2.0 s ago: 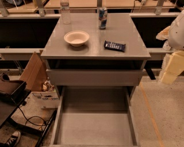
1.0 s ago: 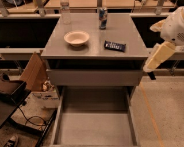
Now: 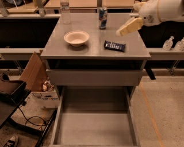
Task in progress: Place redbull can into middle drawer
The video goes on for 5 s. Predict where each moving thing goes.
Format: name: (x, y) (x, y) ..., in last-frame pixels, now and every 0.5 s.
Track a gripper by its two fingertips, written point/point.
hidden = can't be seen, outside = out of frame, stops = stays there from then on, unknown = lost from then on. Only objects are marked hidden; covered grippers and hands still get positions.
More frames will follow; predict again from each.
redbull can: (103, 18) (103, 18) (103, 18) (103, 18) (103, 18) (103, 18) (103, 18) (103, 18) (103, 18) (100, 19) (97, 19)
robot gripper: (118, 34)/(134, 6) (114, 30)/(132, 6) (110, 27)/(130, 5) (107, 22)/(127, 6) (105, 17)/(121, 9) (100, 16)/(115, 10) (97, 16)/(110, 11) (93, 18)/(106, 13) (90, 21)/(103, 14) (91, 19)/(99, 15) (92, 19)/(97, 16)

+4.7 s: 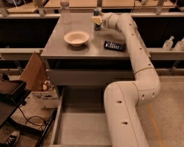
redbull can: (97, 19) (97, 19) (97, 19) (97, 18) (97, 17) (107, 13) (129, 0) hidden hidden (129, 44) (123, 62)
robot gripper: (92, 19)/(98, 15) (92, 18)/(97, 16) (93, 18)/(97, 16) (93, 18)/(97, 15) (93, 17)/(98, 14) (96, 16)/(101, 13) outside outside outside (123, 46)/(133, 38) (118, 64)/(127, 57)

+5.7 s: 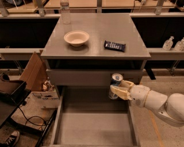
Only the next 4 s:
redbull can: (115, 86) (102, 97) (92, 103) (86, 108) (83, 111) (82, 112) (81, 113) (79, 114) (76, 116)
robot gripper: (111, 88)/(118, 82) (98, 99)/(105, 92) (89, 106)/(95, 99) (82, 111)/(88, 103) (79, 114)/(85, 107) (79, 115)/(84, 108) (78, 116)/(83, 109) (76, 119)/(84, 108) (74, 125)/(88, 105)

